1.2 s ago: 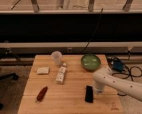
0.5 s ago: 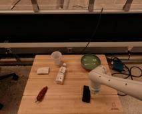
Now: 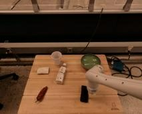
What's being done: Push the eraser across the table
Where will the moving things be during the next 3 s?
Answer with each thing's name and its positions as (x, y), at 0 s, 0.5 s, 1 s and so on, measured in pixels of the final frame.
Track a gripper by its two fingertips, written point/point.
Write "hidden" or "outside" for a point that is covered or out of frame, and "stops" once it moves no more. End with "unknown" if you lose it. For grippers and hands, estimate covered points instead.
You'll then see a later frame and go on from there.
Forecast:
black eraser: (84, 94) (82, 94) (80, 94) (78, 94) (76, 94) (75, 94) (73, 94)
robot's right gripper: (90, 97)/(89, 96) (88, 97)/(87, 96) (86, 97)/(85, 96) (83, 97)/(83, 96) (81, 96)/(81, 95) (80, 96)/(80, 95) (79, 96)/(78, 95)

